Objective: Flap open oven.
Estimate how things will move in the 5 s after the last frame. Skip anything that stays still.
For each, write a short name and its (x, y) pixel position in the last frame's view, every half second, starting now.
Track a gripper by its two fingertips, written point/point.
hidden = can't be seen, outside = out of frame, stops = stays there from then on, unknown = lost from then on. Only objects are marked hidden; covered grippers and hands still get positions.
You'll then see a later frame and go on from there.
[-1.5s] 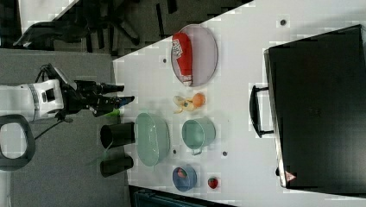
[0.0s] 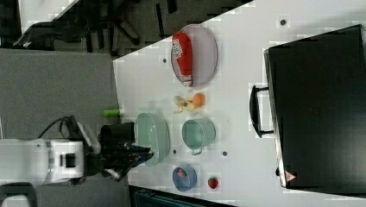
oven door with black handle: (271, 112) (271, 112) (271, 112) (271, 112) (271, 112) (267, 111) (263, 110) (261, 109) (260, 109) stops
black robot gripper: (150, 150)/(154, 155) (193, 135)/(195, 139) (237, 120)/(236, 123) (261, 113)/(259, 116) (272, 112)/(269, 114) (265, 109)/(263, 111) (258, 106)/(257, 108) (255, 106)/(253, 108) (251, 106)/(249, 108) (246, 106)/(245, 108) (216, 97)/(216, 100)

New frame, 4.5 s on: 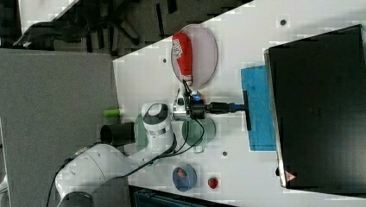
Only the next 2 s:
black robot gripper: (248, 106)/(246, 108) (217, 98)/(217, 100) (188, 90)/(189, 93) (168, 99)/(170, 103) (158, 103)/(160, 108)

